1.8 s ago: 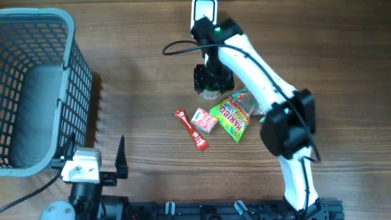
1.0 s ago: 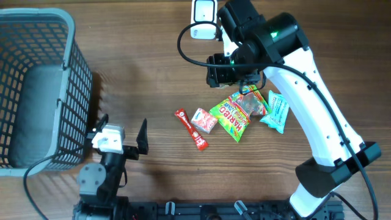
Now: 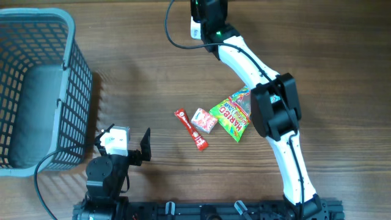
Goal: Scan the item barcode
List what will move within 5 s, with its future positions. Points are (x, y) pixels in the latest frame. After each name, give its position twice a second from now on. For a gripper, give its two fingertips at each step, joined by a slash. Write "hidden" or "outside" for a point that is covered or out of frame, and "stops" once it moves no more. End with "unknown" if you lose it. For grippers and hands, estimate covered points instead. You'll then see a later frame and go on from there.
green Haribo candy bag: (240, 110) (240, 110) (240, 110) (240, 110) (240, 110) (240, 110) (240, 110) (240, 110) (218, 108) (195, 95) (178, 93)
robot's right gripper: outside (215, 1)/outside (351, 34)/(357, 52) (332, 52)/(334, 69) (330, 43)/(329, 61) outside/(390, 91) (375, 8)/(390, 42) (228, 99)/(248, 119) (242, 110)/(243, 112) (183, 83)/(183, 83) (182, 75)/(182, 75)

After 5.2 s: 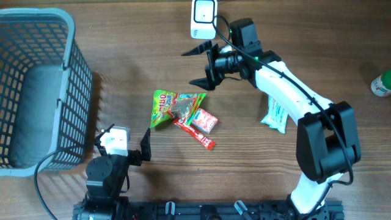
green Haribo candy bag: (176, 108) (176, 108) (176, 108) (177, 107) (175, 100) (167, 80) (159, 60) (183, 34) (221, 12) (277, 31) (333, 50)
robot's right gripper: (182, 55)/(190, 81) (193, 78)/(212, 58) (175, 110)/(184, 82) (171, 122)/(178, 96) (177, 108)/(182, 96) (168, 83)/(168, 83) (155, 62)/(155, 62) outside outside outside (374, 41)/(378, 40)

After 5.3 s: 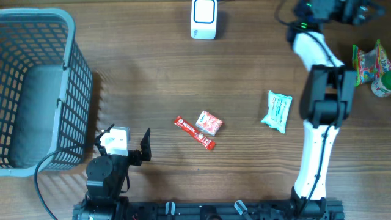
teal wipes packet: (277, 111) (277, 111) (277, 111) (277, 111) (277, 111) (219, 80) (196, 53) (196, 23) (195, 1) hidden (341, 72)
robot's right gripper: (365, 3)/(383, 8) outside (195, 67)/(223, 41) (258, 108)/(275, 114) (267, 106)/(285, 113) (212, 83)/(213, 83) (184, 69)/(184, 69) (206, 3)/(208, 2) (198, 2)/(200, 1) (254, 10)/(256, 10) (352, 81)/(353, 82)

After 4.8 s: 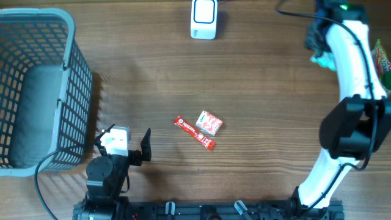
teal wipes packet: (326, 58) (363, 92) hidden (366, 95) stops
small pink tissue pack: (209, 123) (209, 123) (209, 123) (207, 122) (200, 120) (199, 117) (197, 117) (192, 117) (191, 117) (189, 115) (186, 114)
robot's right gripper: (326, 49)/(328, 49) (351, 72)/(381, 84) (218, 82)/(245, 89) (230, 132)/(230, 132) (186, 127)/(186, 127) (206, 99)/(206, 99) (208, 123)/(208, 123) (164, 119)/(187, 117) (188, 110)/(208, 102) (197, 118)/(199, 117) (185, 114)/(199, 111)

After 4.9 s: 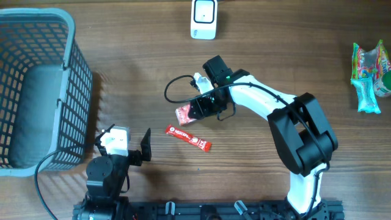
small pink tissue pack: (187, 114) (184, 114) (189, 93) (196, 65) (206, 1) (203, 1) hidden hidden (337, 79) stops
robot's right gripper: (189, 116)/(200, 113) (192, 112)/(192, 112) (199, 95)/(199, 96) (194, 83)/(195, 84) (213, 0)/(214, 0) (208, 3)/(209, 3) outside (335, 70)/(365, 75) (204, 112)/(221, 104) (182, 142)/(194, 125) (190, 135)/(190, 135)

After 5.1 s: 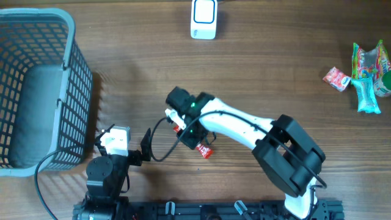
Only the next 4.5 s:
red Nescafe stick sachet: (192, 141) (191, 117) (194, 99) (205, 31) (221, 13) (260, 29) (300, 40) (324, 49) (324, 53) (324, 53)
robot's right gripper: (190, 141)/(191, 141) (188, 116)/(188, 116) (191, 94)/(191, 94) (209, 8)/(210, 8) outside (322, 46)/(322, 46) (361, 36)/(361, 36) (332, 50)/(342, 60) (345, 1)/(385, 25) (372, 29)/outside

